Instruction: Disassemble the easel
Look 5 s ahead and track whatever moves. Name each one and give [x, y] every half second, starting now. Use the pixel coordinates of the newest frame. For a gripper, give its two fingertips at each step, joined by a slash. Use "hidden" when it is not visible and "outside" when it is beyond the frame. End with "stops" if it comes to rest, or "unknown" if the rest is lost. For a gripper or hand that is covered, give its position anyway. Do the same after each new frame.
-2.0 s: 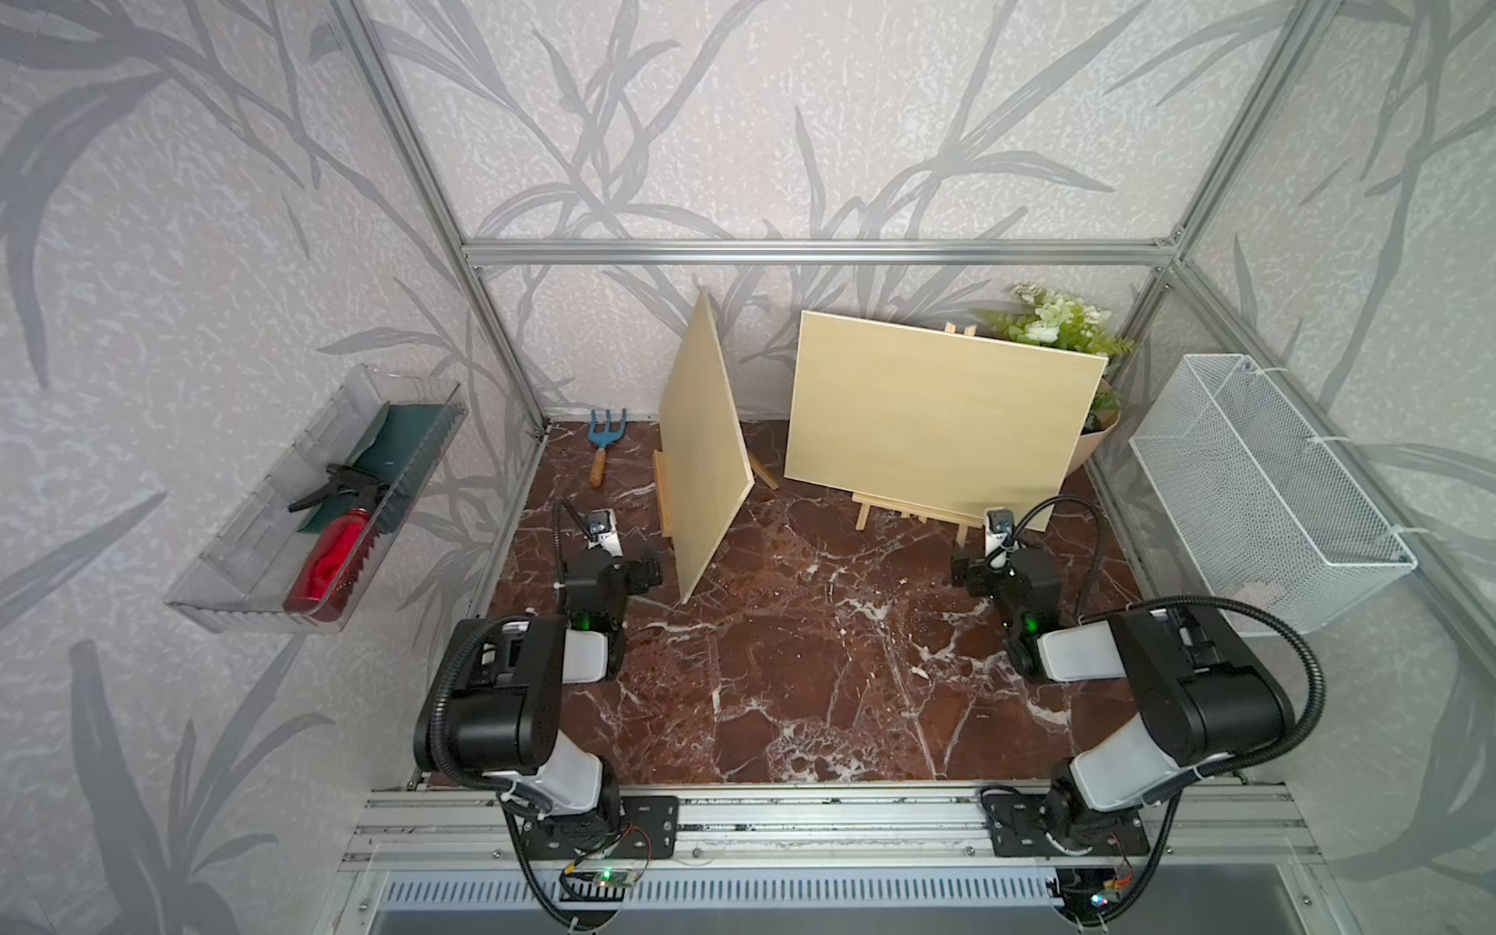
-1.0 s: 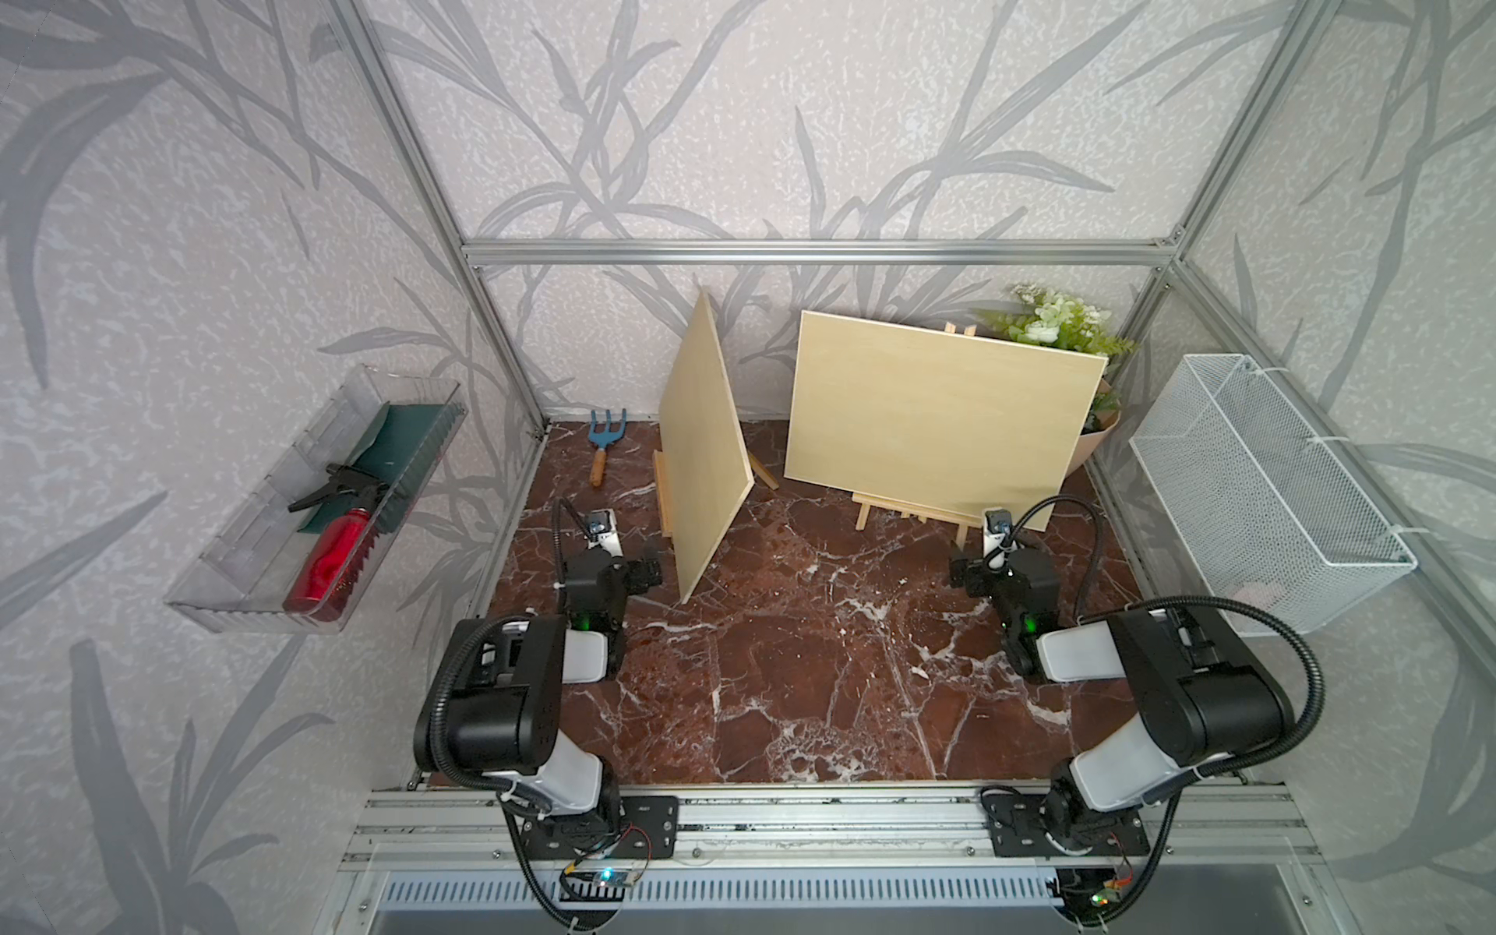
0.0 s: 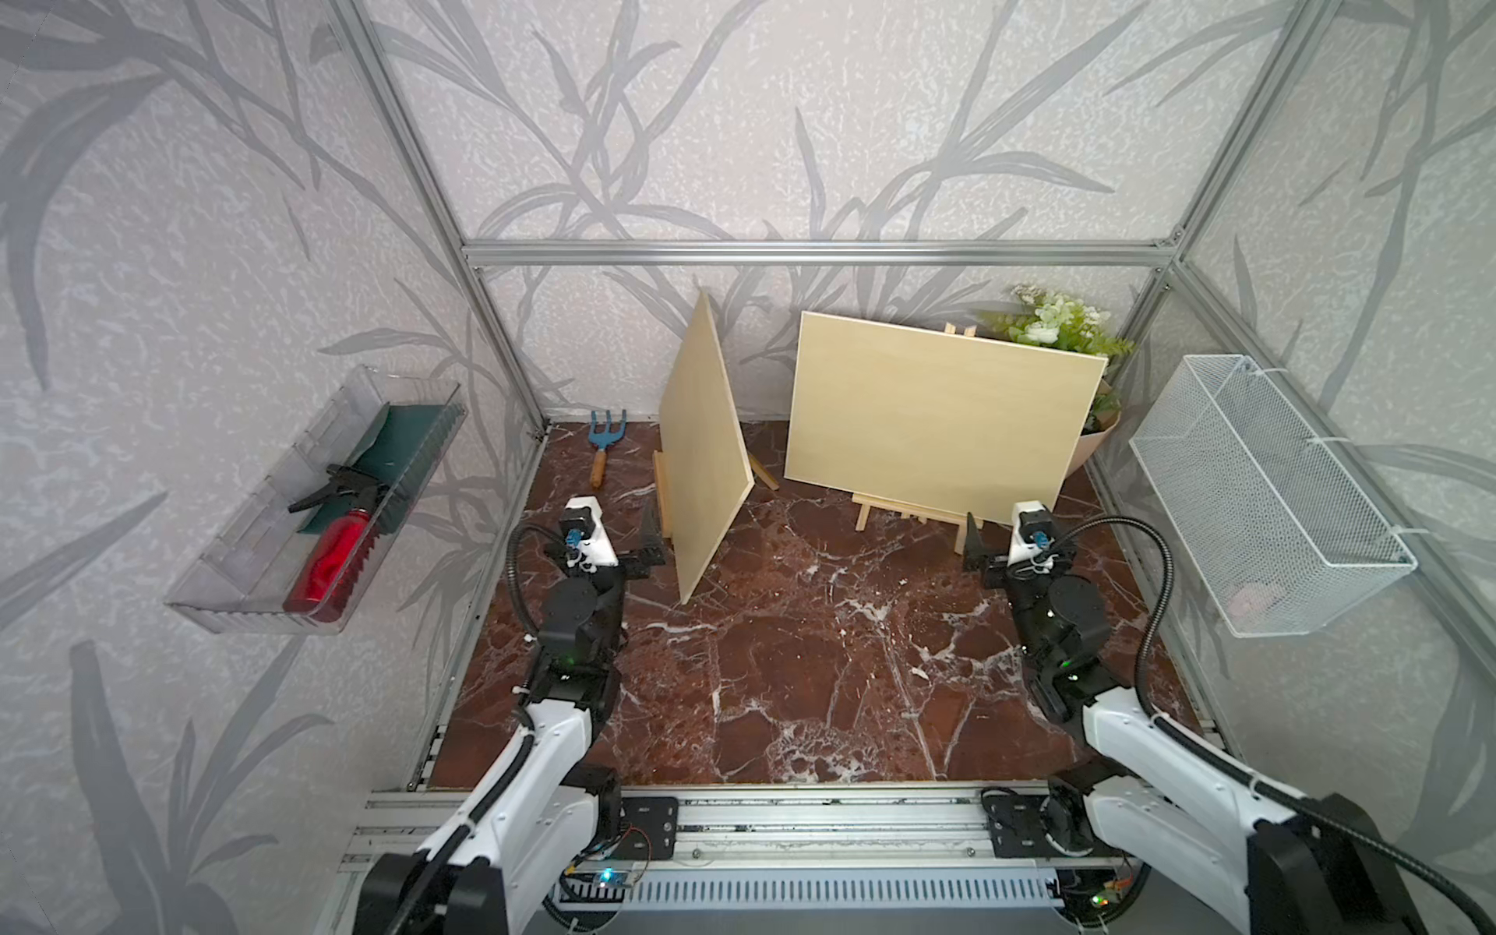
robot's left gripper: [578, 506]/[646, 502] [583, 548]/[627, 514] [641, 543]/[681, 510] [616, 619]/[666, 585] [622, 637]/[666, 601] [631, 634]/[674, 599] [637, 630]/[679, 597] stops
robot's right gripper: [972, 515]/[1040, 508] [970, 510]/[1017, 516] [900, 515]/[946, 511] [703, 619]/[752, 585] [677, 571]/[723, 548] [694, 523]/[724, 512] [705, 507]/[723, 501] [720, 496]/[722, 495] [723, 498]/[725, 497] [729, 523]/[766, 513] [729, 499]/[775, 494]

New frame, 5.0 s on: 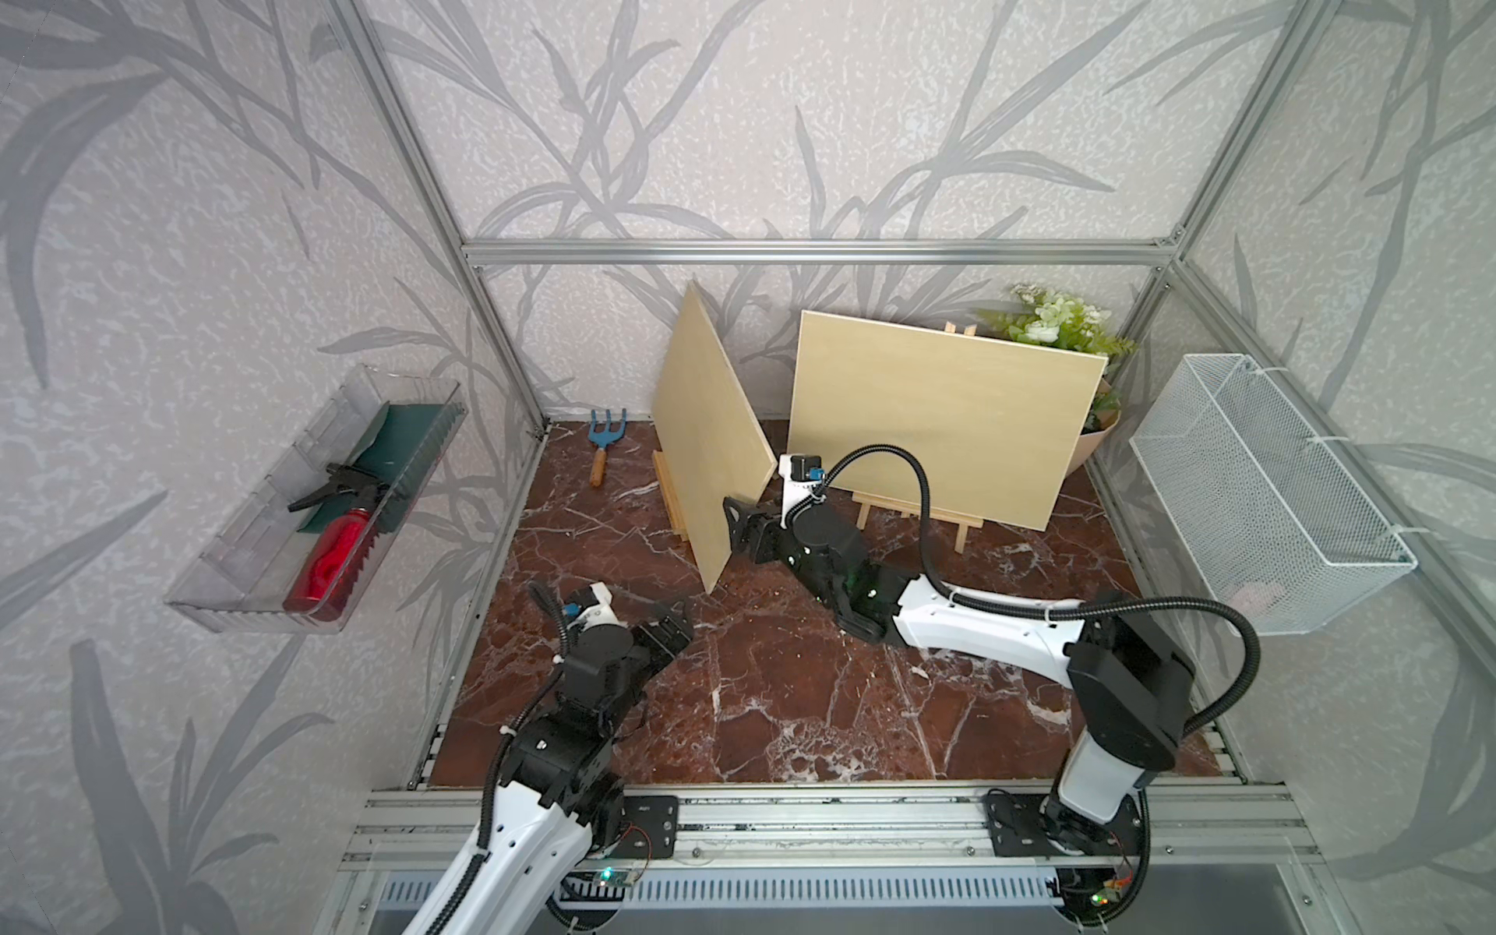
plywood board: [708, 437] [704, 432] [697, 435] [699, 437] [705, 441] [714, 444] [715, 450] [713, 457] [708, 469] [710, 458] [738, 468]
robot's left gripper: [645, 632]/[685, 598] [647, 631]/[687, 597] [650, 632]/[689, 598] [651, 631]/[690, 598] [651, 631]/[690, 598] [651, 631]/[690, 598] [652, 633]/[692, 600] [651, 634]/[693, 602] [649, 634]/[692, 602] [642, 618]/[686, 588] [627, 565]/[674, 538]
robot's right gripper: [729, 499]/[775, 494] [716, 481]/[751, 474] [746, 471]/[752, 470] [751, 476]/[757, 475] [757, 474]/[762, 473] [768, 461]/[773, 460] [779, 450]/[784, 449] [781, 448]/[786, 448] [777, 454]/[781, 454] [787, 440]/[792, 441] [842, 451]/[845, 452]

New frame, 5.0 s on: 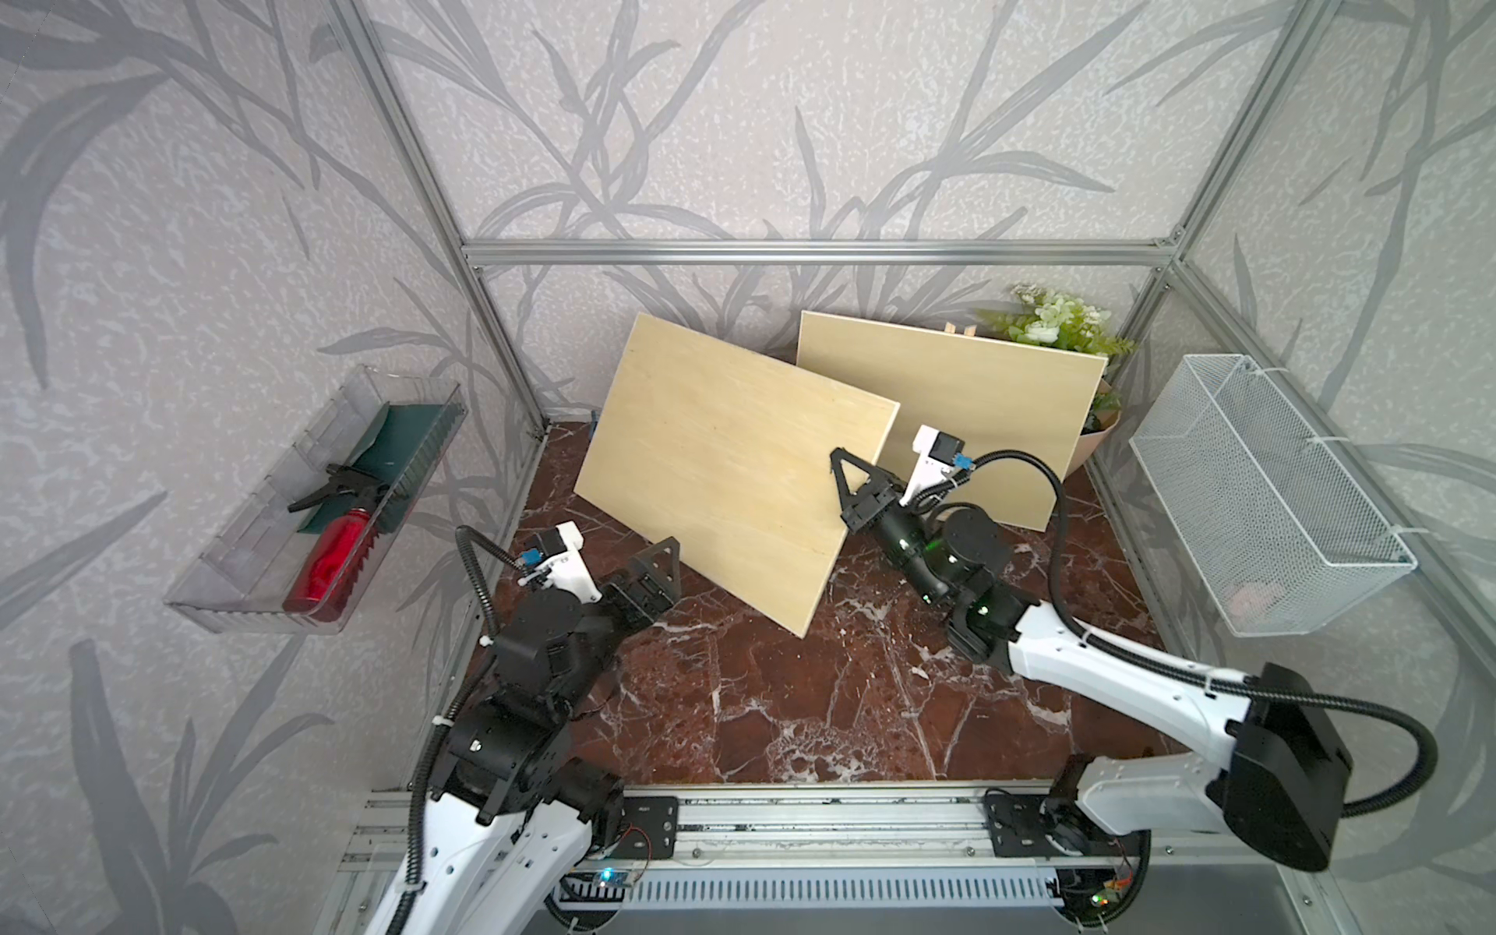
plywood board: [734, 463] [782, 541] [816, 613] [842, 663] [831, 660] [830, 650] [832, 651] [832, 654] [834, 657] [839, 659] [849, 666]
robot's left gripper: [628, 568]/[674, 542] [638, 551]/[693, 532] [628, 573]/[689, 559] [638, 592]/[699, 577] [648, 630]/[703, 605] [644, 649]/[697, 620] [651, 657]/[702, 628] [646, 655]/[695, 623] [676, 637]/[718, 607] [691, 636]/[729, 607] [699, 654]/[734, 624]
robot's right gripper: [838, 448]/[841, 449] [900, 519]/[903, 520] [924, 577]/[926, 579] [952, 600]/[954, 603] [935, 598]/[937, 602] [935, 587]/[936, 591] [941, 595]/[945, 604] [941, 601]/[947, 612] [949, 602]/[959, 618] [954, 600]/[968, 621] [960, 600]/[977, 626]

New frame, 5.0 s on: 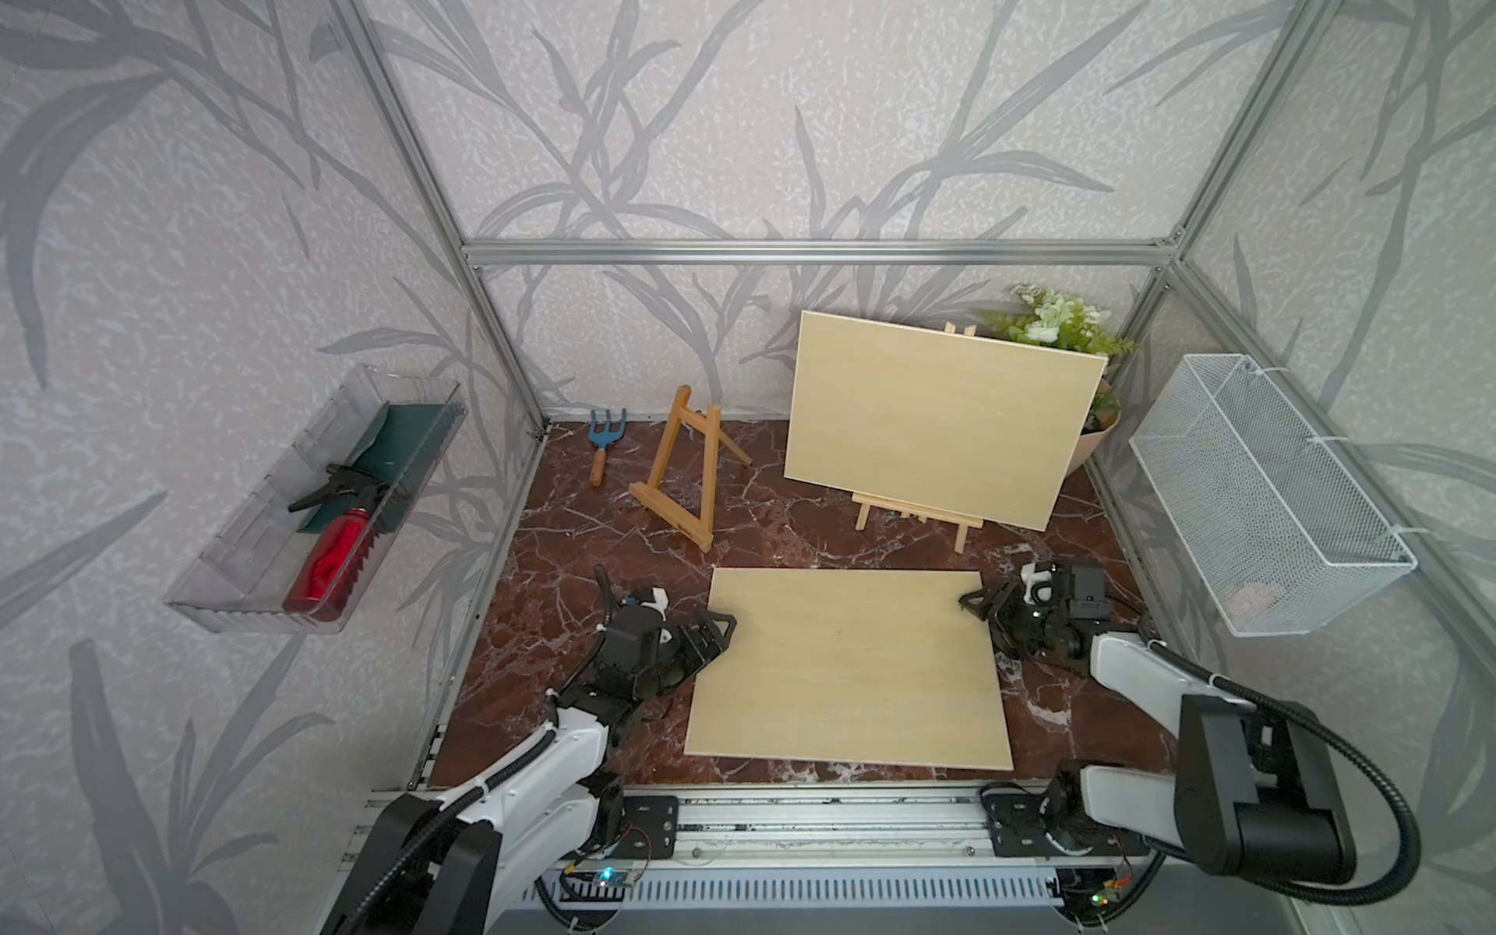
brown wooden easel: [685, 472] [685, 472] [685, 472] [685, 472] [685, 472] [685, 472] [685, 472] [686, 473] [691, 480] [695, 494] [704, 505]
robot's left gripper: [699, 654]/[734, 624] [705, 646]/[739, 616] [700, 668]/[735, 637] [700, 649]/[742, 625] [692, 648]/[733, 630] [671, 649]/[715, 631] [661, 654]/[708, 634] [663, 652]/[709, 632] [665, 654]/[711, 636] [675, 633]/[703, 619] [709, 438]/[710, 438]
robot's right gripper: [960, 600]/[977, 626] [956, 587]/[980, 619] [953, 586]/[985, 624] [964, 569]/[996, 604] [857, 529]/[898, 526] [714, 437]/[757, 423] [700, 481]/[733, 468] [697, 481]/[711, 476] [700, 482]/[706, 479] [710, 503]/[715, 500] [717, 508]/[722, 503]

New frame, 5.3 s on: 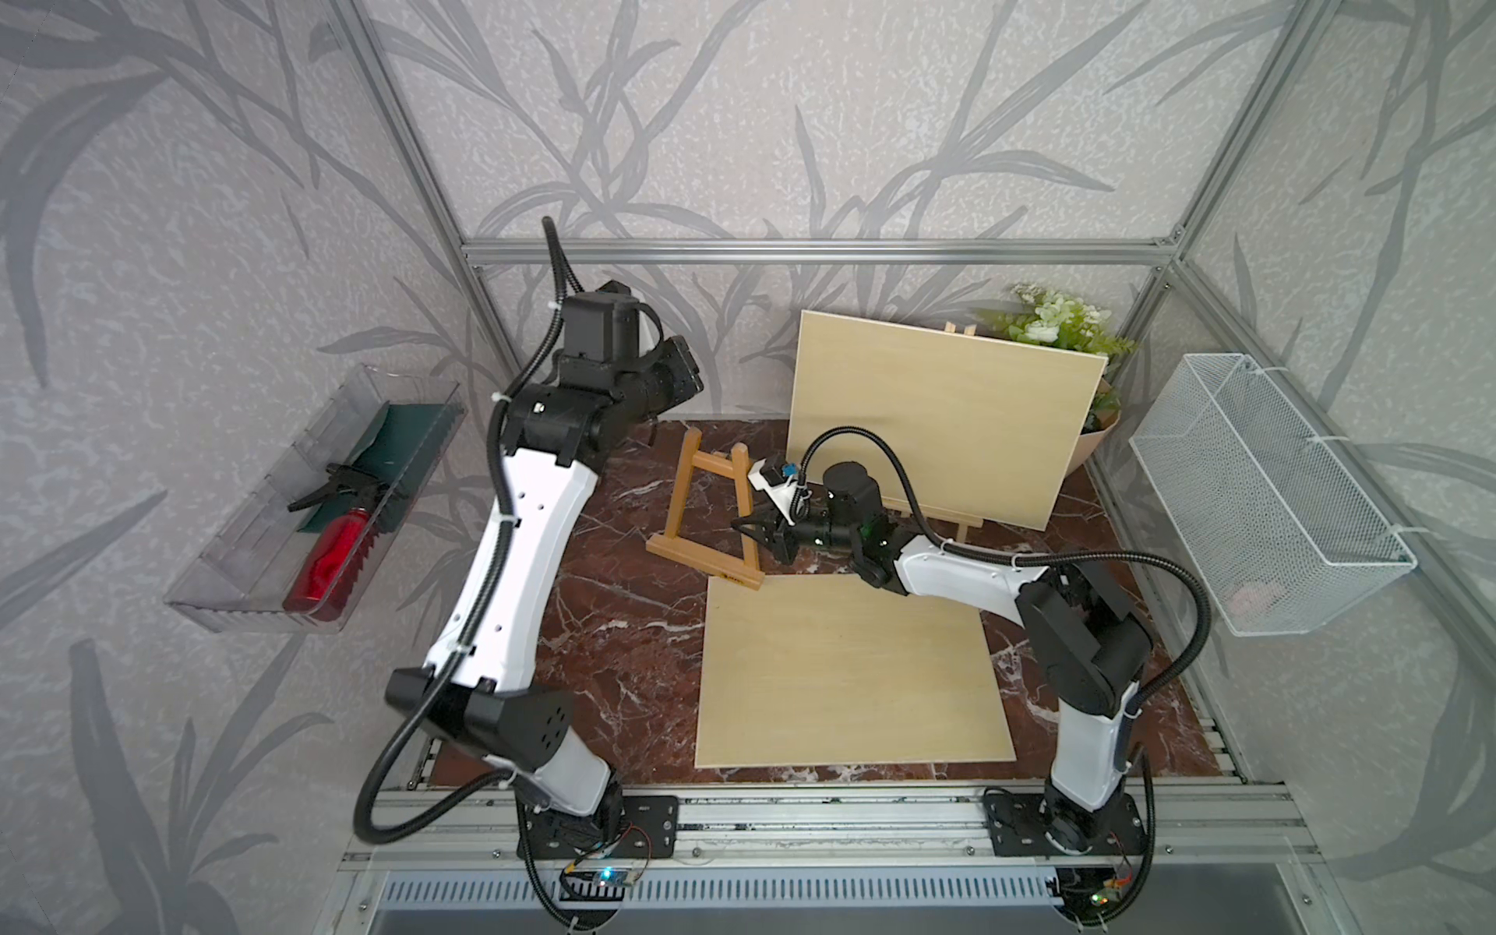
brown wooden easel: [711, 512] [712, 538] [718, 542] [724, 529] [721, 513] [709, 495] [681, 485] [669, 481] [683, 475] [694, 473] [697, 474]
robot's left gripper: [694, 367]/[696, 366] [713, 415]/[715, 414] [730, 499]/[732, 499] [737, 502]/[739, 501] [671, 474]/[676, 471] [579, 501]/[591, 493] [602, 591]/[615, 586] [614, 593]/[626, 590] stops
robot's right gripper: [732, 524]/[736, 517] [733, 552]/[734, 543] [745, 554]/[745, 546] [752, 540]/[752, 532] [752, 528]/[752, 520] [738, 493]/[740, 490] [677, 492]/[682, 493] [677, 481]/[682, 485] [691, 477]/[695, 482] [699, 471]/[703, 476] [697, 464]/[710, 483]

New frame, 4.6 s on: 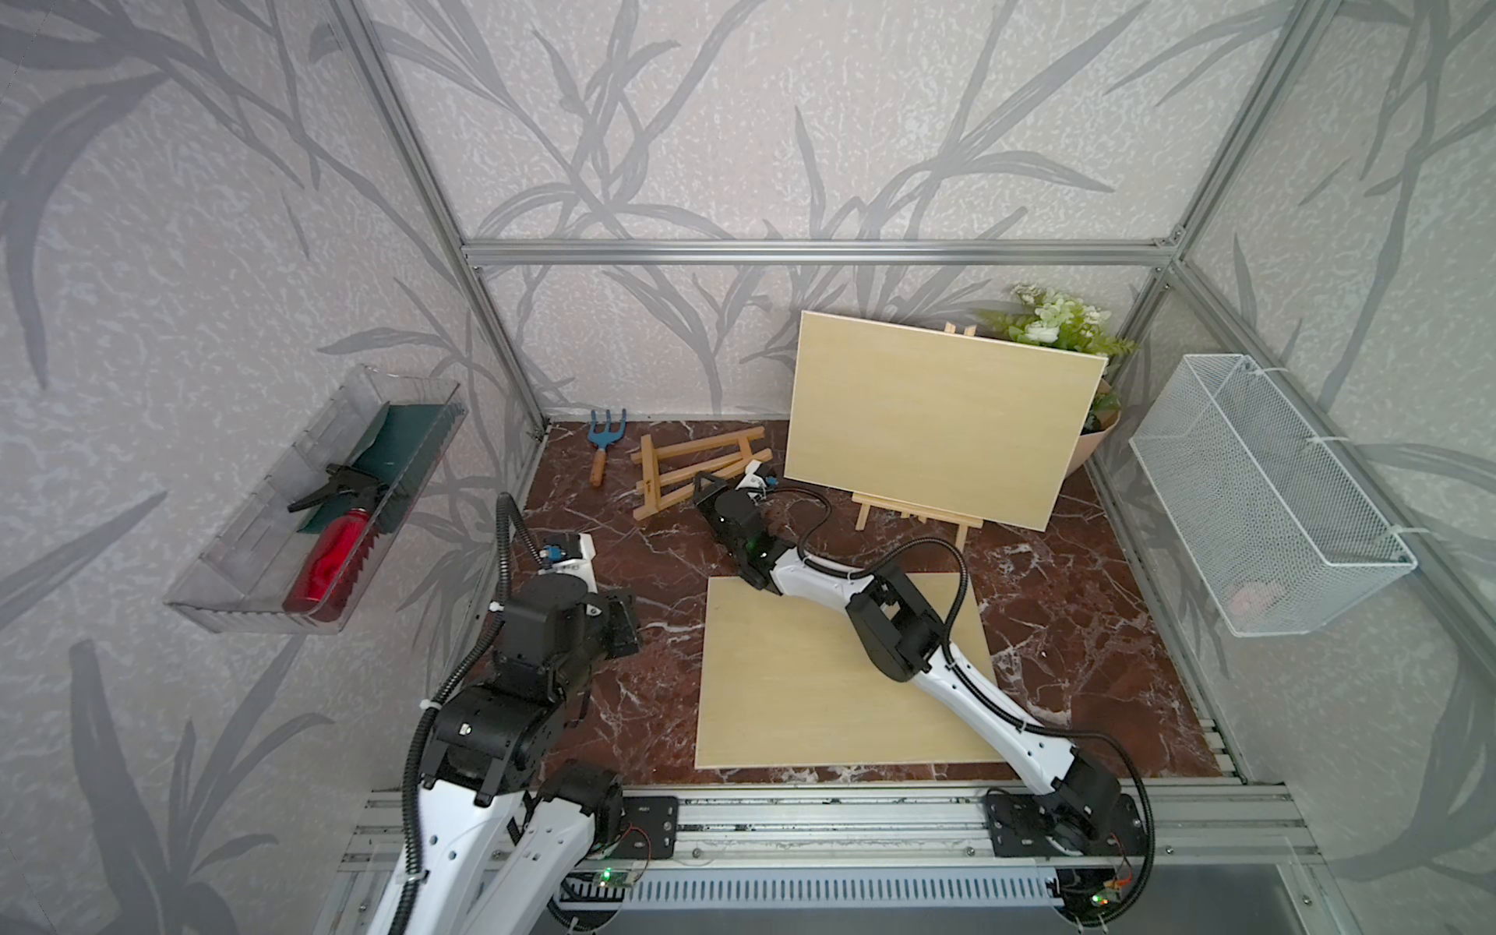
robot's left gripper: [622, 595]/[634, 592] [623, 595]/[635, 592] [622, 595]/[636, 593] [615, 597]/[638, 592] [601, 600]/[637, 594] [592, 600]/[659, 592] [671, 595]/[718, 580] [774, 427]/[818, 415] [753, 352]/[781, 340] [798, 359]/[809, 352] [822, 370]/[823, 368]
robot's right gripper: [700, 470]/[705, 476] [693, 462]/[709, 486] [675, 485]/[709, 514] [665, 504]/[713, 517] [715, 518]/[768, 496] [852, 552]/[906, 538] [955, 534]/[1009, 543] [1016, 461]/[1078, 481] [1001, 461]/[1060, 468] [1026, 466]/[1081, 478] [1014, 463]/[1064, 474]

